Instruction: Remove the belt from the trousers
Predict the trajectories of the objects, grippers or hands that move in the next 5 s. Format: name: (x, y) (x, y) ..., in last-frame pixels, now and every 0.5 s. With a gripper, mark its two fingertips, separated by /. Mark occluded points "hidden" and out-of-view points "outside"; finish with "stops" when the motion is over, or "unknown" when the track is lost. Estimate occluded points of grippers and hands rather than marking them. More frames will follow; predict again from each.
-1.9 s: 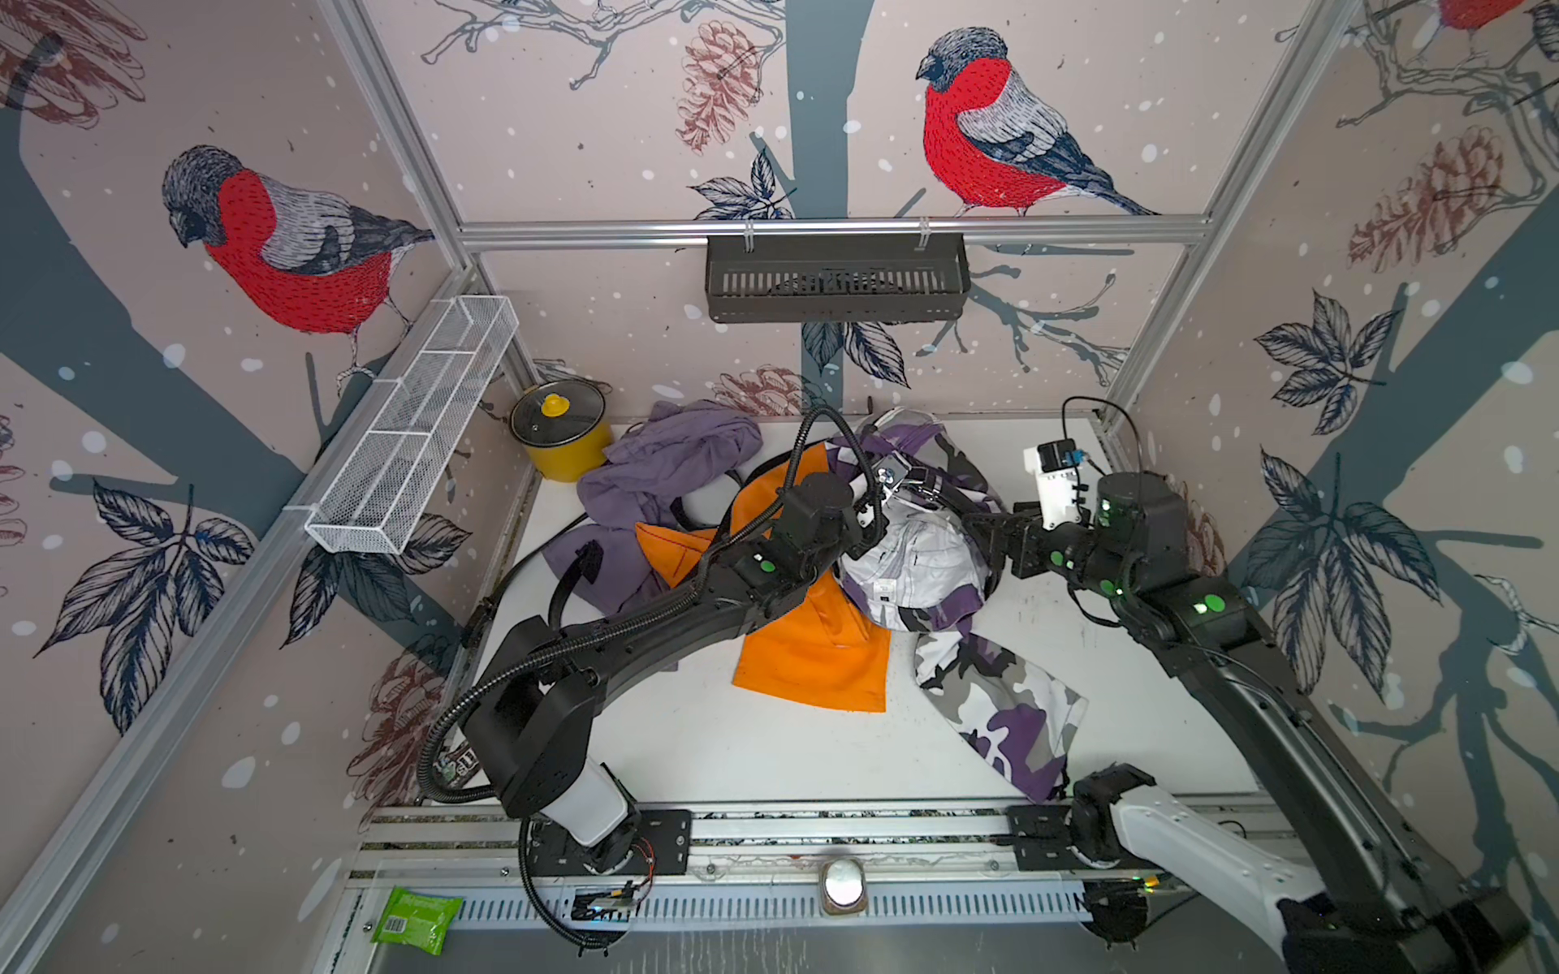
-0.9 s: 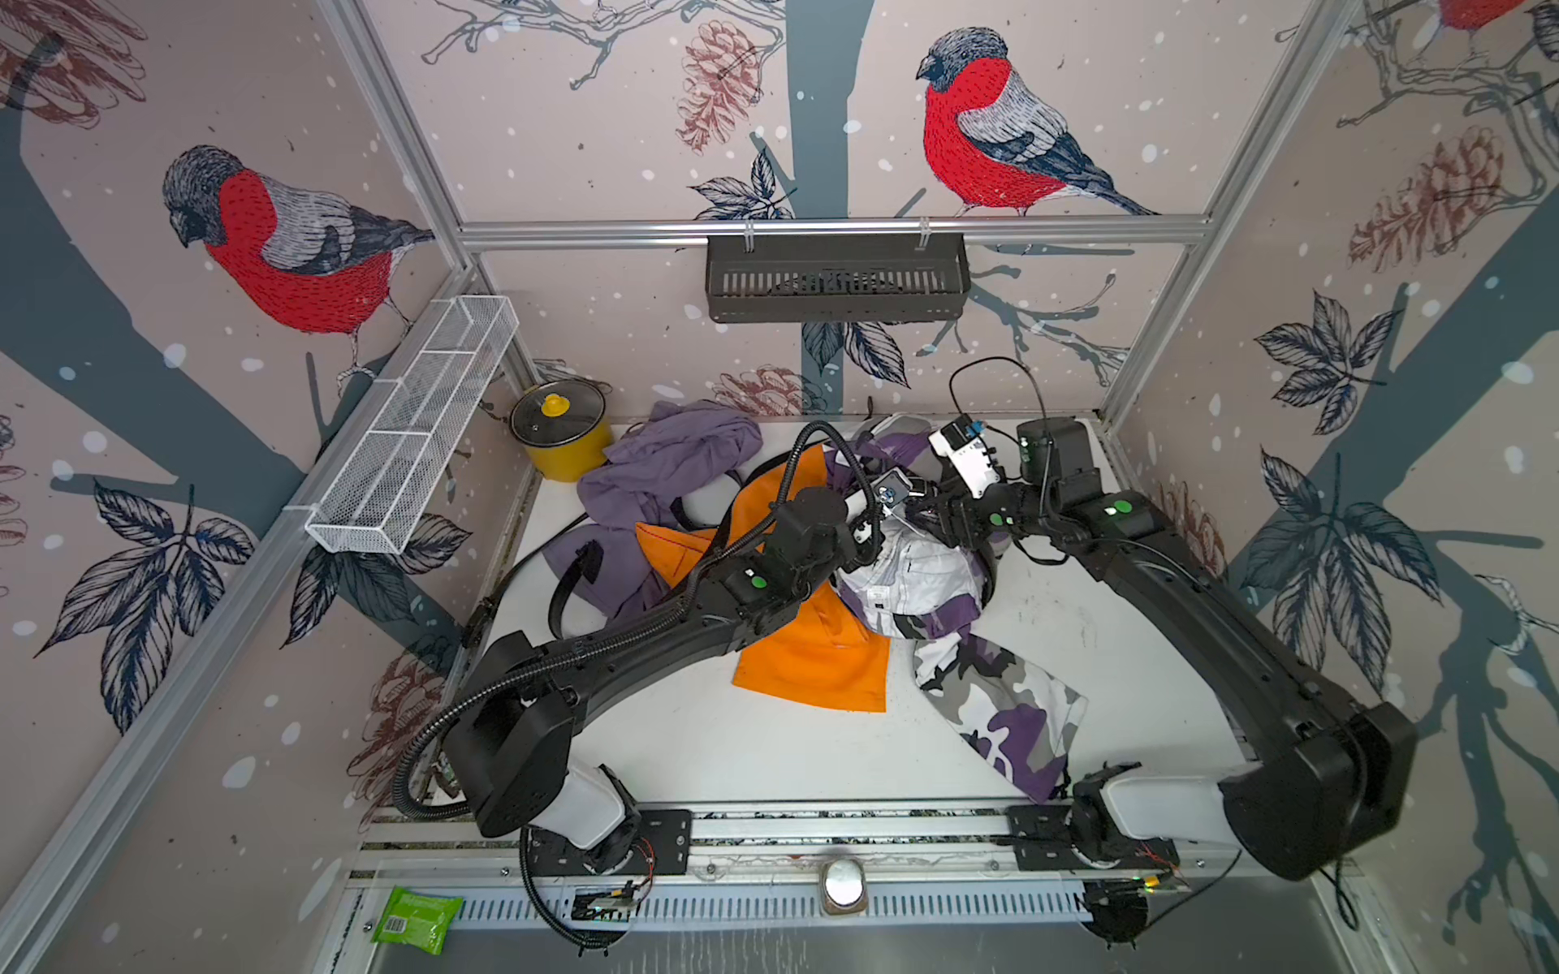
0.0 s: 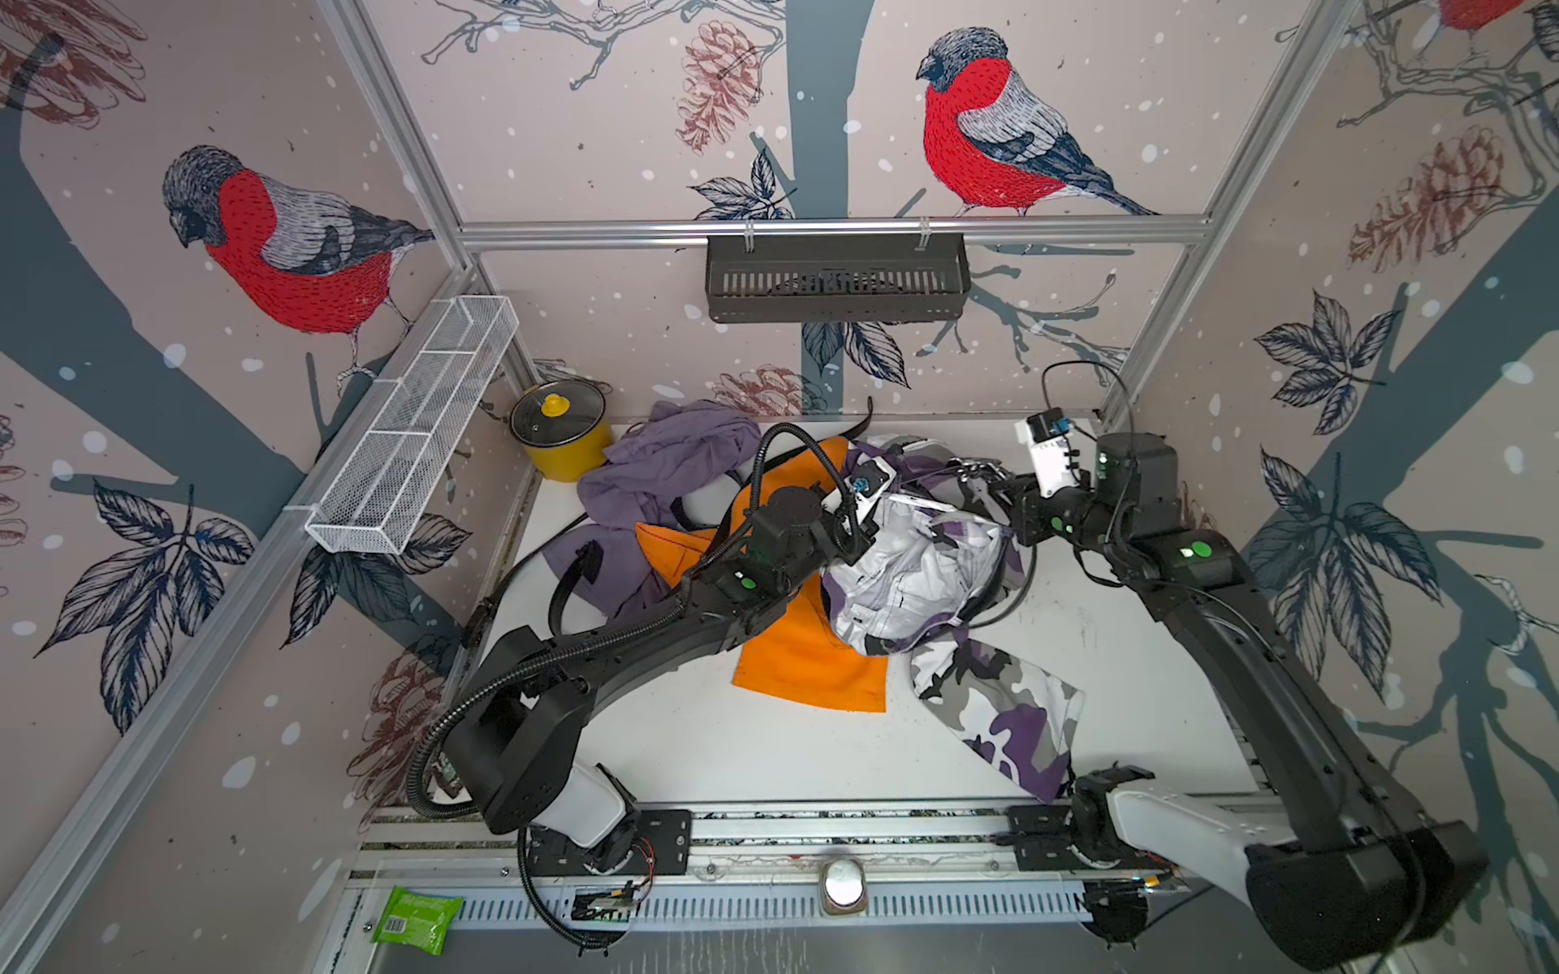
black belt: (965, 516) (960, 506) (962, 511) (961, 515) (956, 524) (941, 540) (934, 547) (933, 548) (931, 546) (922, 535) (904, 514)
left gripper: (872, 526)/(862, 538) (843, 531)/(833, 541) (906, 523)/(894, 541) (935, 493)/(924, 510) (921, 503)/(911, 516) (892, 541)/(882, 553) (894, 536)/(887, 548) (896, 533)/(889, 545) (895, 532)/(887, 544) (878, 521)/(872, 533) (843, 499)/(841, 511)
right gripper: (989, 487)/(987, 499) (1016, 492)/(1013, 504) (998, 484)/(995, 496) (986, 485)/(983, 498) (973, 494)/(970, 506) (964, 510)/(963, 530) (935, 522)/(937, 540) (914, 545)/(919, 559) (918, 540)/(922, 553) (924, 533)/(926, 545) (932, 521)/(933, 533)

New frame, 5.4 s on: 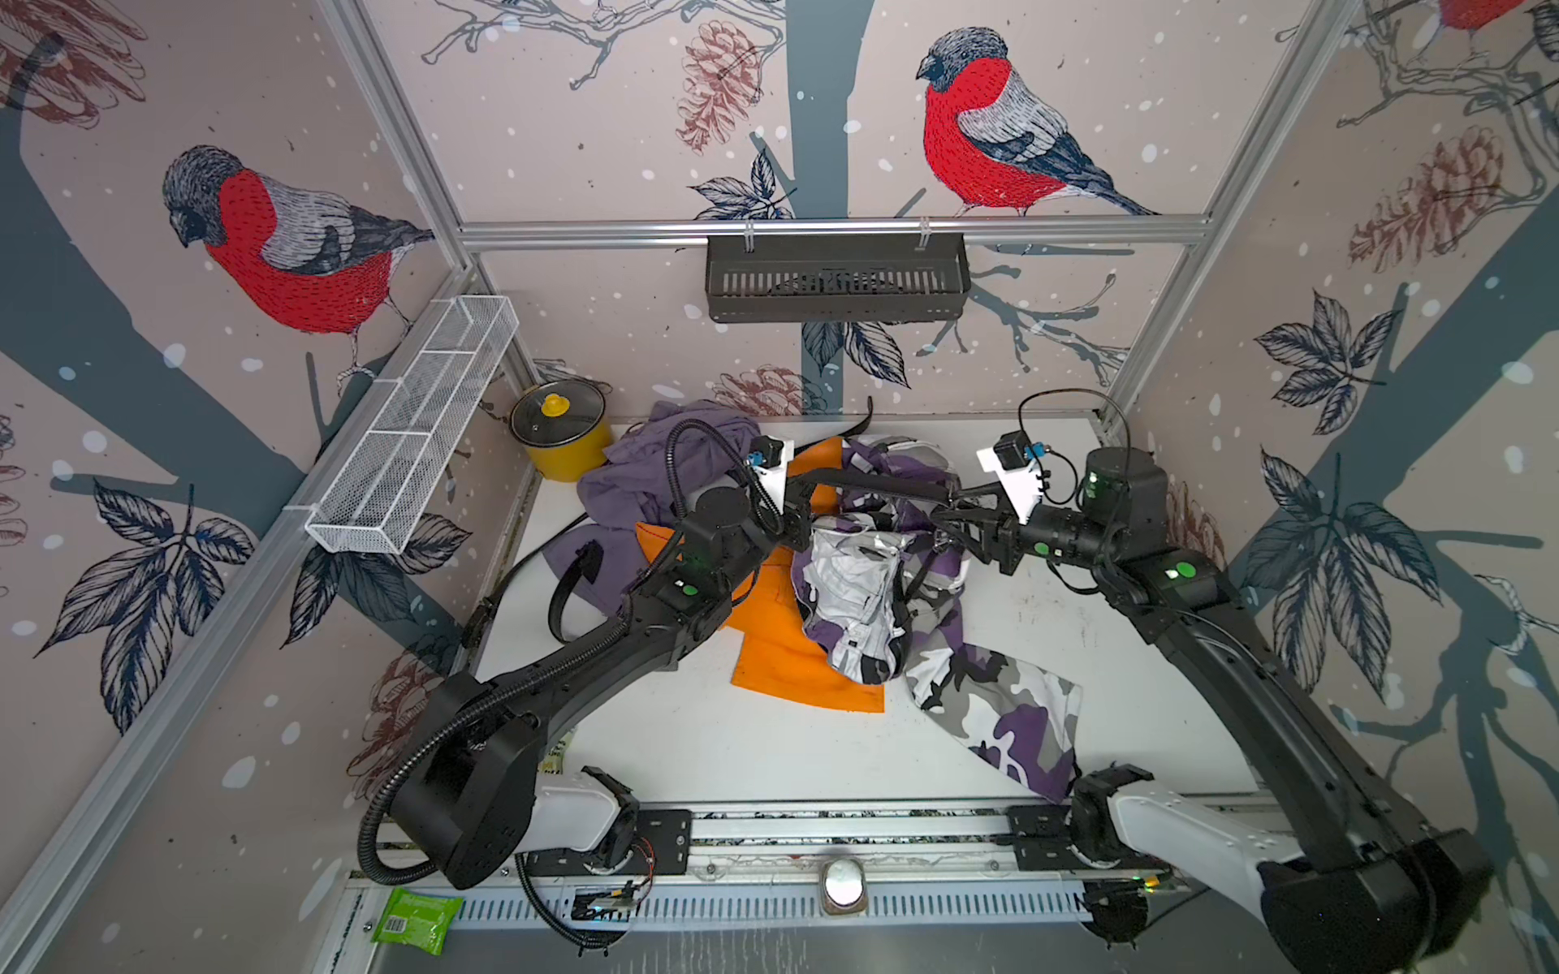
black belt: (889, 497) (889, 480) (892, 485) (890, 477) (865, 469) (811, 464) (844, 474) (871, 474) (892, 488) stops
left gripper: (816, 482)/(816, 494) (818, 477)/(818, 504) (860, 499)/(848, 521) (854, 485)/(843, 504) (817, 471)/(809, 488) (741, 459)/(737, 477) (759, 449)/(754, 482) (854, 492)/(837, 524) (906, 543)/(887, 568) (918, 514)/(902, 538) (915, 491)/(904, 510)
right gripper: (938, 511)/(938, 524) (933, 504)/(933, 516) (933, 504)/(933, 516) (934, 504)/(934, 516) (937, 505)/(937, 517) (939, 501)/(939, 513) (927, 466)/(928, 478) (905, 428)/(908, 438) (911, 408)/(913, 417) (905, 407)/(908, 417) (898, 407)/(900, 417)

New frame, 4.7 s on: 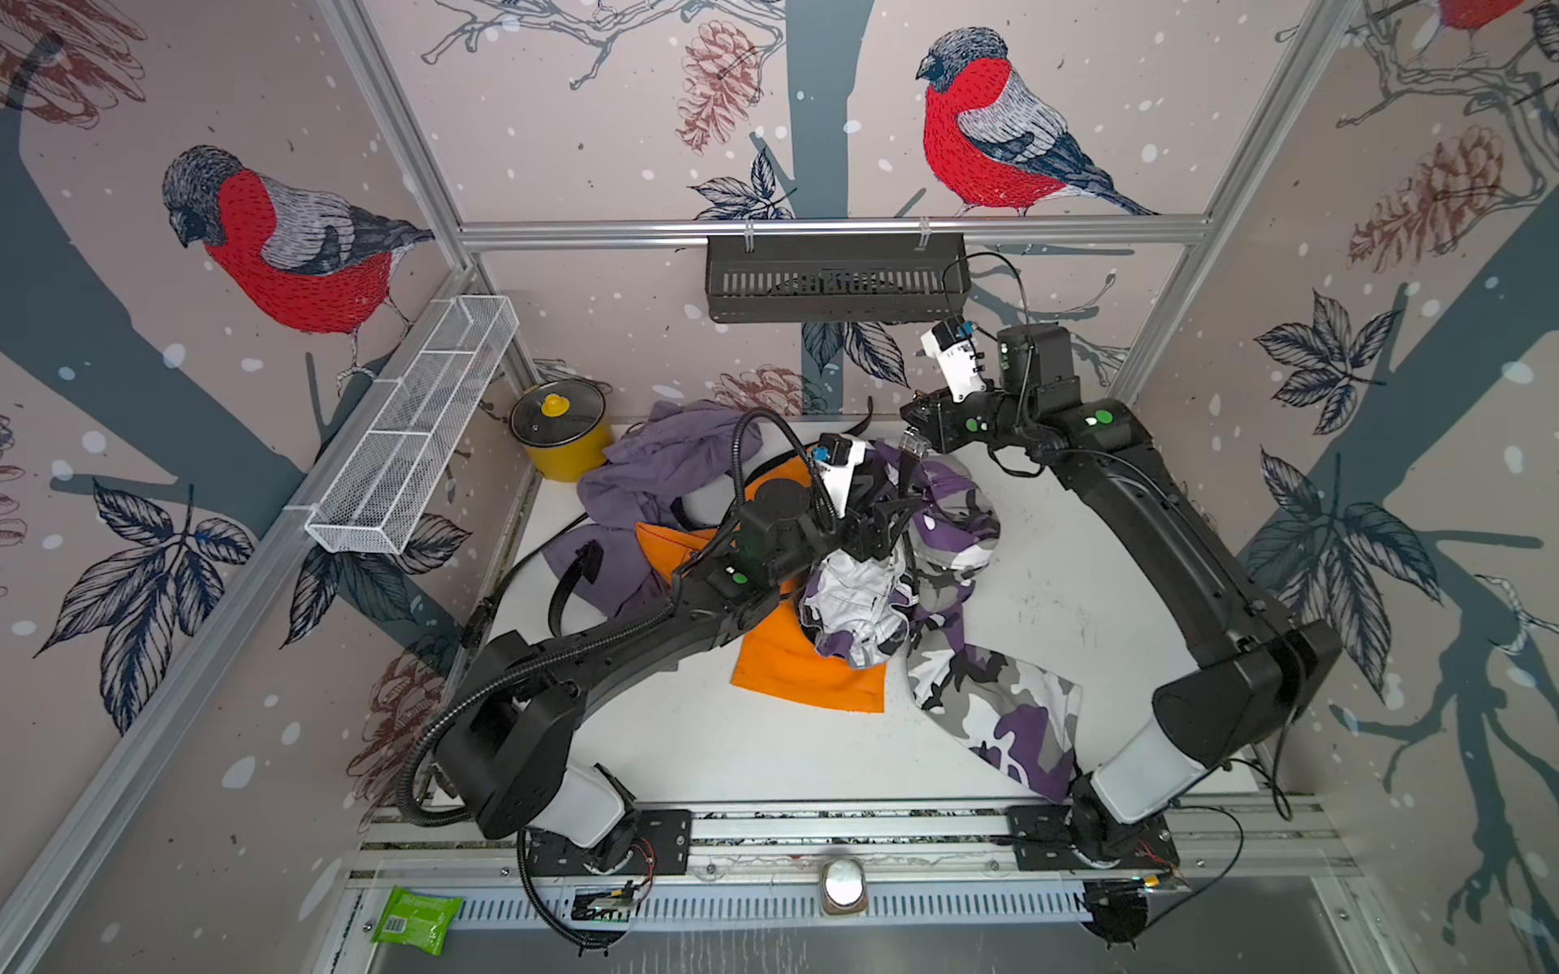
black belt: (892, 492) (887, 495) (876, 497) (859, 498) (856, 495) (855, 488) (868, 435) (823, 443) (750, 473) (750, 475) (760, 450)
purple camouflage trousers: (938, 606) (938, 606) (935, 606) (923, 606) (923, 602) (925, 598) (950, 575) (941, 568) (906, 572) (906, 572) (947, 568)
left gripper: (921, 494)/(906, 519) (909, 489)/(899, 506) (881, 485)/(874, 499) (849, 473)/(845, 488) (846, 466)/(841, 481) (843, 455)/(838, 470) (815, 404)/(815, 421) (751, 414)/(752, 431) (687, 441)/(685, 455) (687, 441)/(685, 455) (646, 424)/(644, 439)
right gripper: (901, 409)/(904, 419) (894, 405)/(900, 420) (894, 421)/(909, 456) (923, 512)/(925, 541) (907, 538)/(911, 557) (915, 525)/(918, 539) (1003, 450)/(1002, 464) (1019, 441)/(1023, 463) (958, 480)/(967, 508) (894, 531)/(894, 548) (993, 501)/(993, 515)

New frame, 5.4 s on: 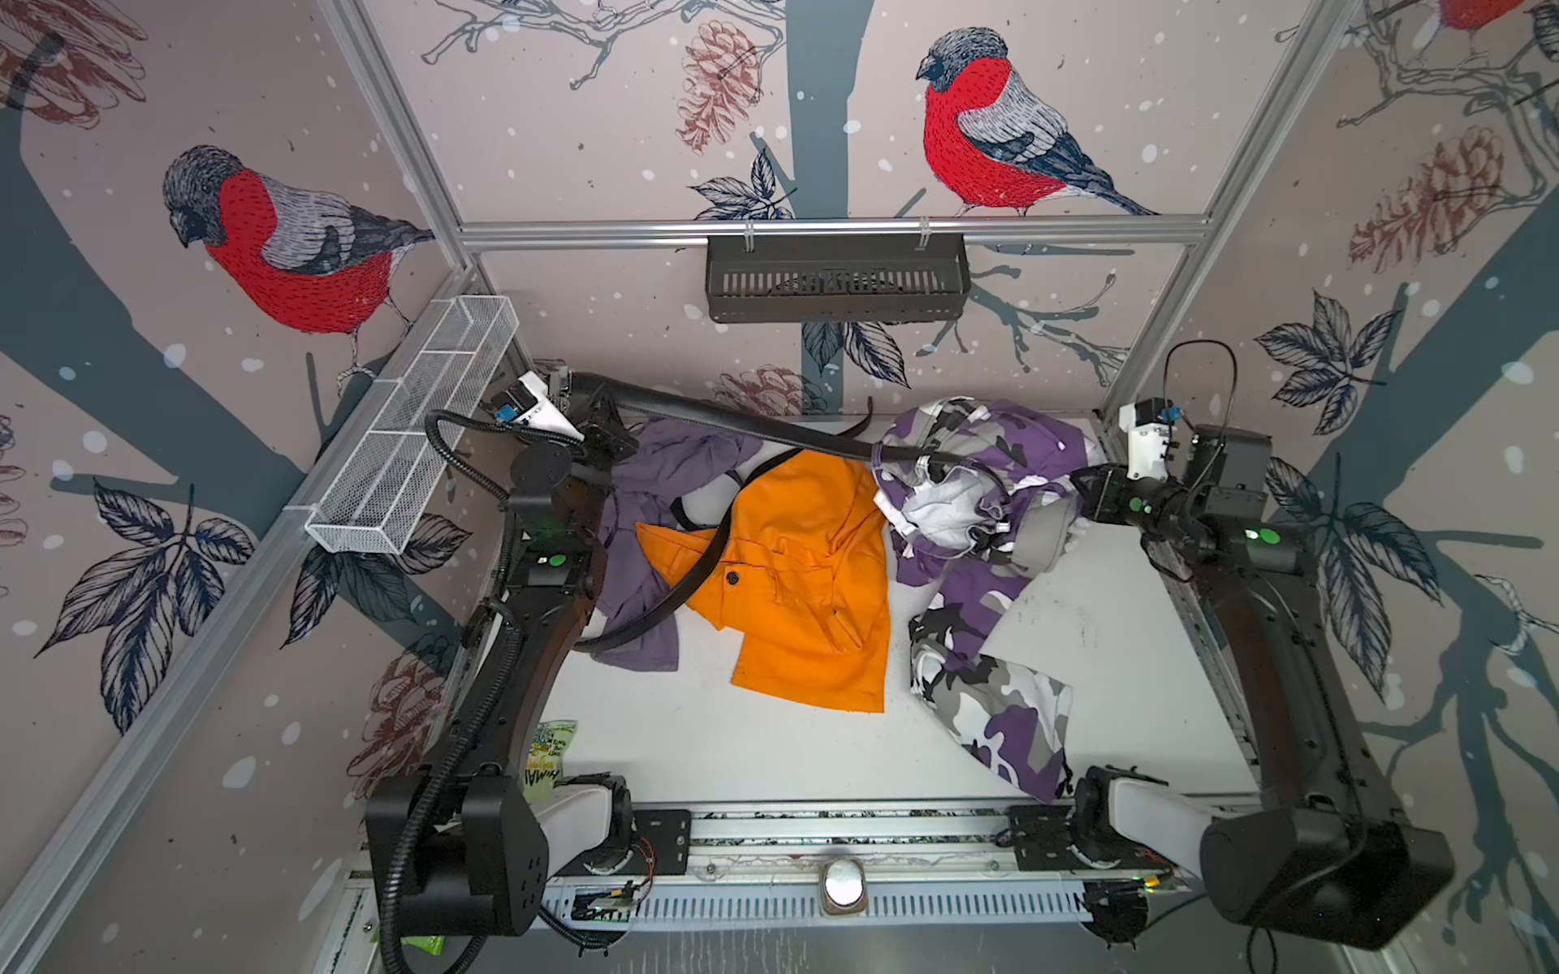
black belt: (767, 431) (761, 478) (776, 522) (795, 529) (789, 521) (788, 520) (782, 511) (773, 494) (764, 484) stops
left gripper: (614, 412)/(611, 426) (614, 448)/(609, 461) (643, 475)/(634, 497) (783, 499)/(771, 531) (852, 544)/(834, 572) (846, 537)/(835, 555) (831, 518)/(821, 533) (784, 505)/(775, 518) (743, 495)/(736, 507) (720, 491)/(712, 503) (709, 489)/(702, 502)
right gripper: (1072, 477)/(1072, 489) (1037, 493)/(1037, 506) (1017, 481)/(1017, 493) (1015, 469)/(1015, 482) (1016, 457)/(1016, 469) (1017, 452)/(1017, 465) (1021, 452)/(1021, 464) (1021, 460)/(1021, 472) stops

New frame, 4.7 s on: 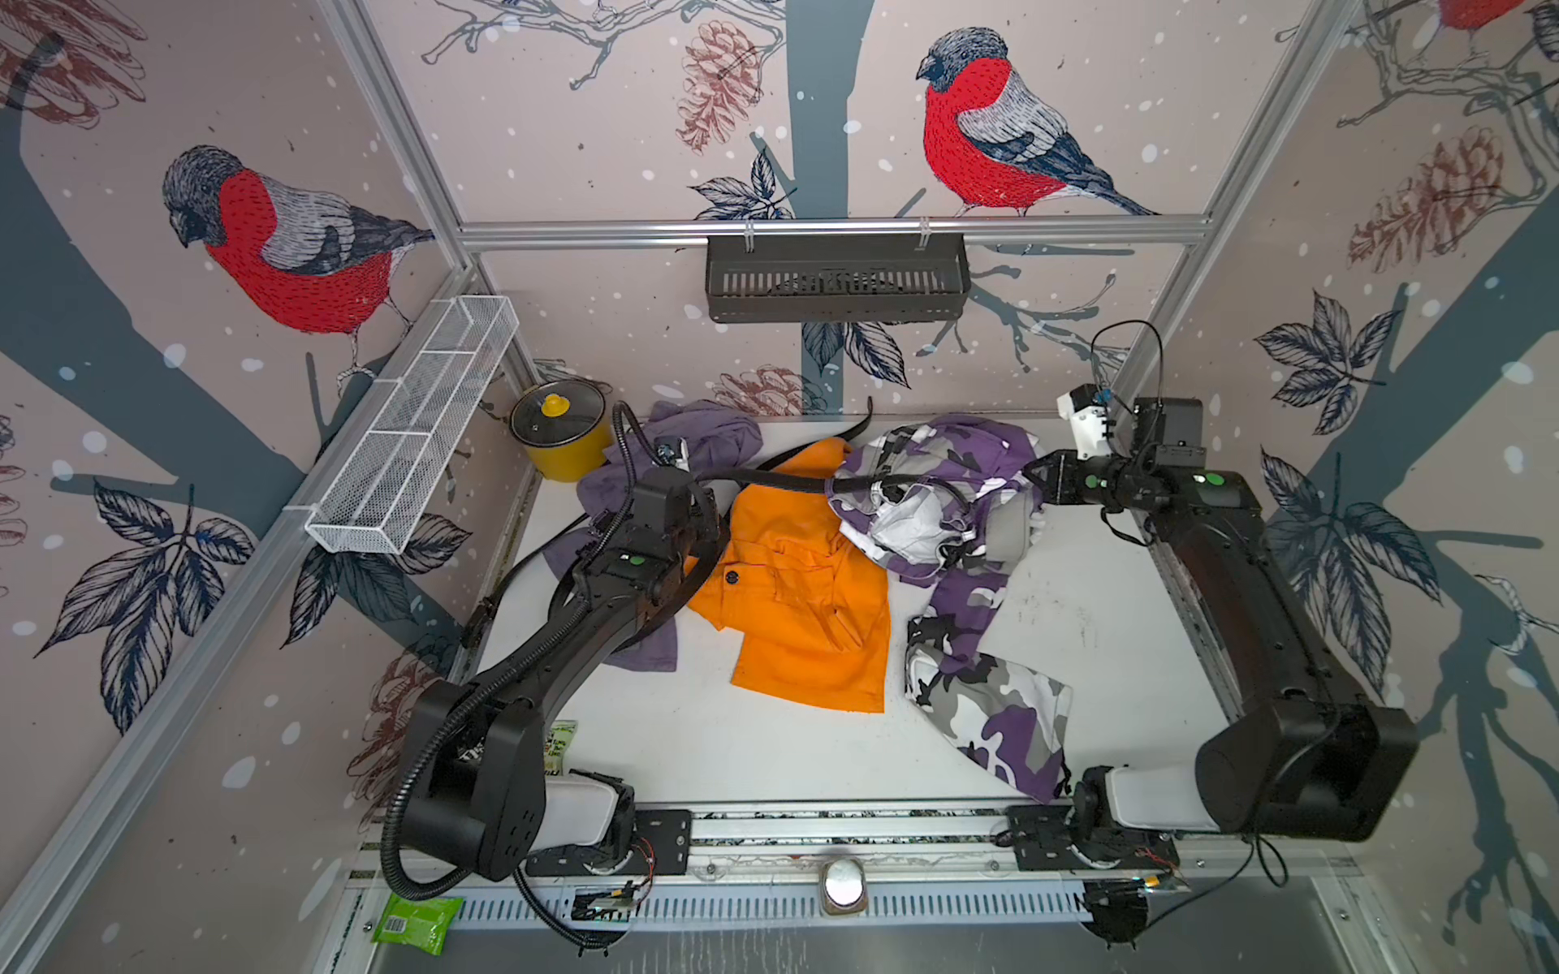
black belt: (755, 485) (755, 487) (755, 489) (765, 506) (775, 524) (789, 572) (779, 543) (780, 554) (782, 558) (783, 555) (786, 545)
purple camouflage trousers: (957, 572) (957, 572) (960, 572) (961, 576) (962, 580) (974, 580) (982, 580) (981, 594) stops
left gripper: (714, 489)/(706, 502) (706, 489)/(699, 502) (694, 492)/(687, 504) (715, 489)/(709, 509) (736, 487)/(731, 514) (809, 499)/(799, 538) (892, 558)/(872, 587) (883, 556)/(867, 578) (877, 558)/(865, 570) (881, 555)/(868, 568) (899, 539)/(885, 561)
right gripper: (1023, 465)/(1023, 477) (1026, 465)/(1026, 477) (1030, 468)/(1030, 480) (1017, 466)/(1017, 478) (1004, 465)/(1004, 477) (1018, 446)/(1018, 458) (1026, 438)/(1026, 450) (1011, 450)/(1011, 475) (987, 520)/(990, 547) (977, 526)/(981, 547) (1001, 491)/(1002, 508)

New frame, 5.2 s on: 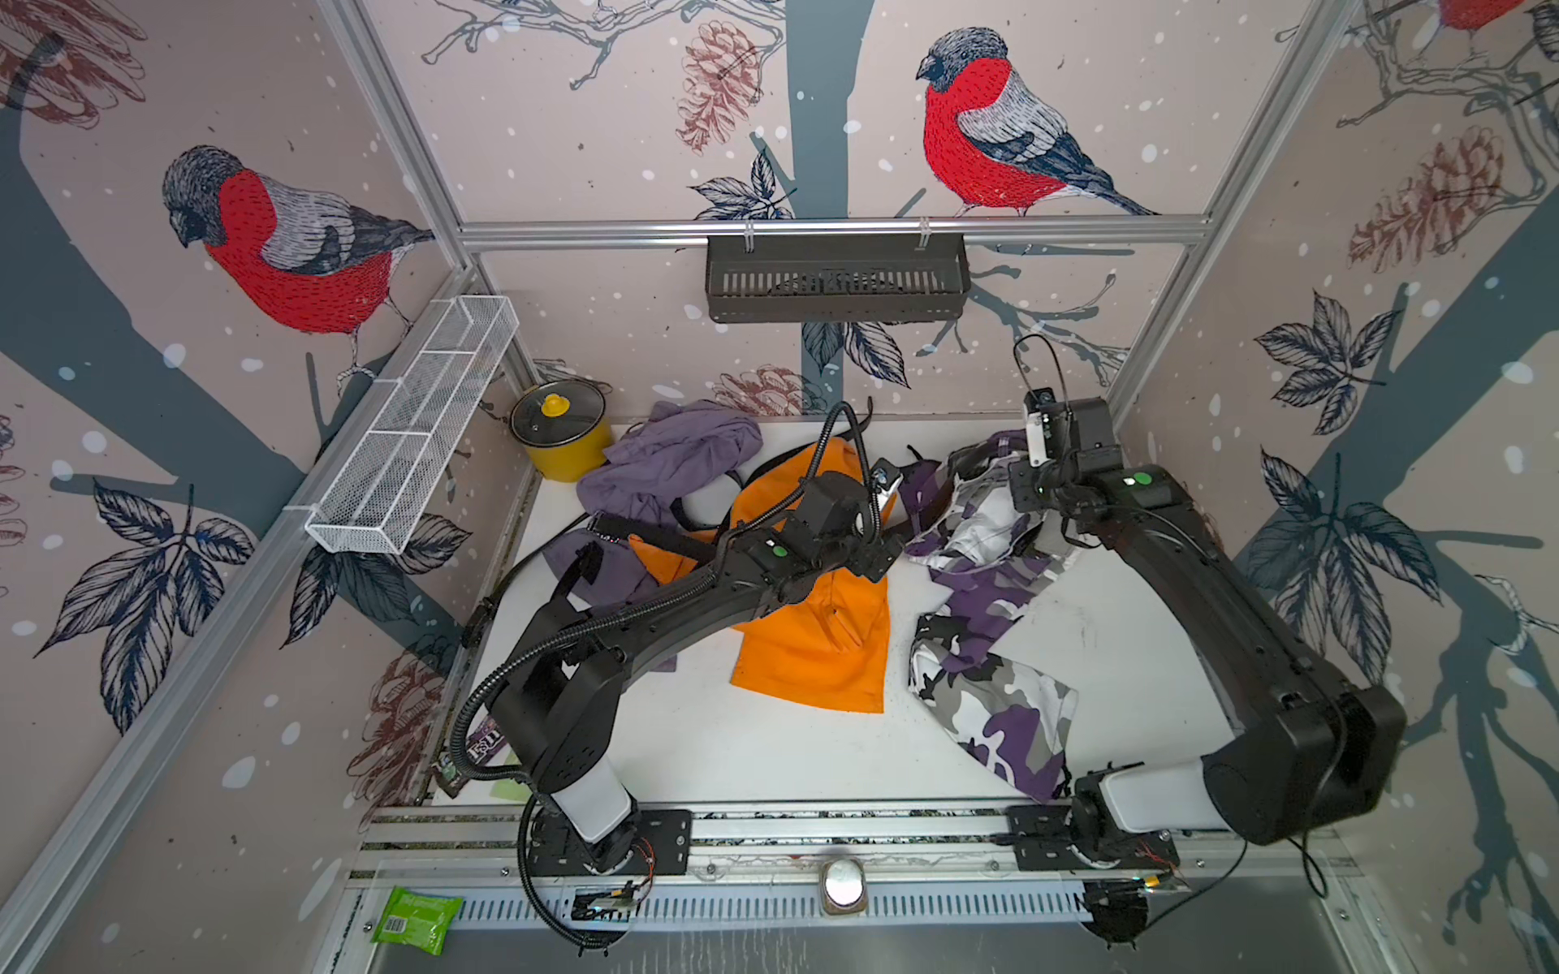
black belt: (787, 541) (788, 554) (786, 557) (767, 514) (728, 468) (703, 449) (684, 441) (675, 446) (711, 438) (699, 468) (699, 481)
left gripper: (906, 533)/(892, 558) (908, 547)/(896, 566) (901, 546)/(892, 561) (849, 495)/(842, 510) (754, 477)/(748, 492) (674, 467)/(669, 482) (632, 450)/(628, 465) (638, 412)/(633, 426) (680, 424)/(677, 441) (689, 463)/(685, 492) (660, 550)/(644, 565)
right gripper: (1011, 477)/(1011, 492) (1018, 471)/(1018, 485) (1027, 467)/(1027, 481) (1044, 472)/(1044, 487) (1050, 475)/(1050, 490) (1060, 482)/(1060, 496) (1059, 480)/(1059, 500) (1030, 463)/(1030, 499) (1028, 453)/(1028, 494) (1004, 475)/(1004, 511) (1007, 527)/(1007, 562)

